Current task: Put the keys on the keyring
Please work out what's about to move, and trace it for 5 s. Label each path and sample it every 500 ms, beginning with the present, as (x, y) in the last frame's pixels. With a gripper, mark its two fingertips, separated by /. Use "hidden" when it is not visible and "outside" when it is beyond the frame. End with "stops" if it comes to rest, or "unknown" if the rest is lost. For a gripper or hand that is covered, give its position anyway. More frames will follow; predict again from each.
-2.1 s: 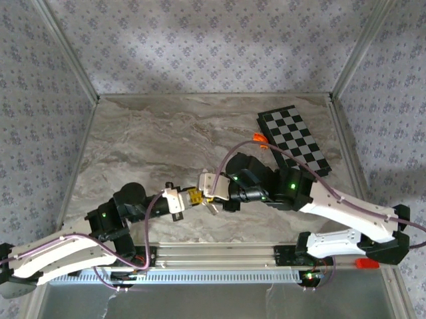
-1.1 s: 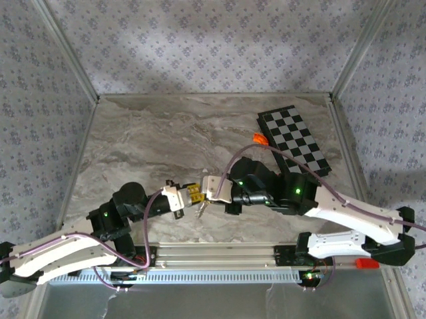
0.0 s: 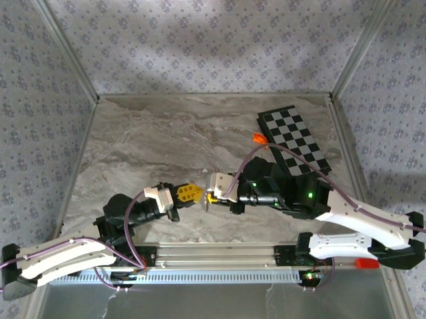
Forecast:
metal keyring plate with rings: (204, 193) (198, 201) (199, 203) (202, 208) (202, 209) (205, 208) (206, 205) (206, 203) (209, 205) (208, 199) (209, 199)
key with red tag: (208, 195) (206, 195) (206, 199) (206, 205) (206, 206) (206, 204) (207, 200) (208, 200) (211, 202) stops
robot's left gripper: (201, 188)/(201, 188) (199, 187)/(199, 187) (200, 191)/(200, 191) (203, 197)/(203, 197) (204, 199)/(204, 199) (204, 199)/(204, 199) (206, 192)/(206, 192) (205, 193)/(205, 193) (210, 196)/(210, 196) (210, 191)/(210, 193) (211, 194)/(211, 194)
robot's right gripper: (208, 195)/(209, 190) (210, 194)/(210, 194) (210, 198)/(211, 190) (213, 201)/(213, 192) (208, 204)/(208, 197) (206, 200)/(206, 200) (208, 194)/(208, 194) (208, 197)/(208, 192) (211, 198)/(212, 196) (211, 193)/(211, 193) (214, 195)/(214, 195)

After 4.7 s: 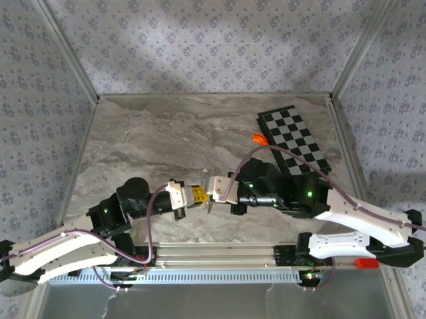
metal keyring plate with rings: (207, 195) (211, 201) (209, 207) (209, 207) (209, 206) (211, 205) (208, 208) (206, 209) (204, 209) (199, 211) (208, 210)
robot's right gripper: (211, 194)/(211, 194) (213, 198)/(214, 193) (212, 200)/(212, 197) (212, 198)/(212, 198) (210, 196)/(210, 196) (213, 198)/(214, 191) (215, 201)/(216, 192) (215, 207)/(215, 196) (208, 211)/(208, 198) (205, 206)/(205, 200) (208, 197)/(208, 197)

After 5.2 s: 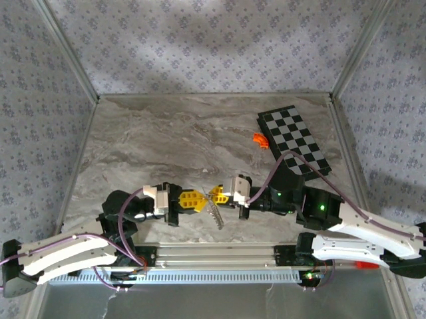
metal keyring plate with rings: (212, 209) (213, 203) (211, 198) hidden hidden (215, 155) (217, 143) hidden (228, 166) (226, 169) (226, 170)
key with red tag: (211, 199) (214, 194) (216, 192) hidden hidden hidden hidden hidden hidden (233, 187) (232, 189)
robot's left gripper: (206, 198)/(206, 198) (208, 194)/(208, 194) (205, 192)/(205, 192) (198, 182)/(205, 195) (187, 178)/(200, 200) stops
robot's right gripper: (210, 195)/(210, 195) (214, 192)/(214, 191) (214, 189)/(214, 188) (217, 170)/(218, 170) (231, 153)/(231, 153) (226, 137)/(226, 137) (220, 136)/(220, 136) (225, 148)/(225, 148) (232, 171)/(232, 171) (232, 186)/(233, 186) (233, 192)/(236, 191)

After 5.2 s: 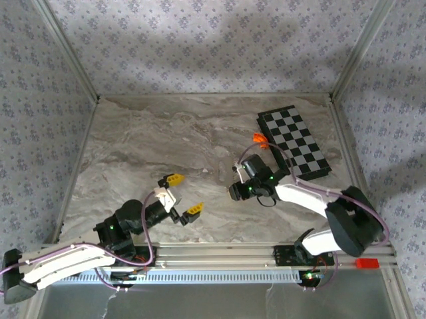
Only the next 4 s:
robot's left gripper: (185, 178)/(202, 201) (185, 167)/(205, 187) (150, 154)/(176, 160) (126, 160)/(152, 161) (123, 166)/(149, 168) (119, 169)/(144, 170) (115, 169)/(140, 167) (120, 156)/(144, 155) (120, 155)/(143, 153)
robot's right gripper: (232, 193)/(239, 190) (239, 183)/(260, 174) (269, 166)/(295, 164) (276, 169)/(302, 166) (280, 174)/(306, 172) (282, 174)/(308, 173) (283, 165)/(308, 166) (283, 157)/(307, 157) (291, 151)/(314, 154)

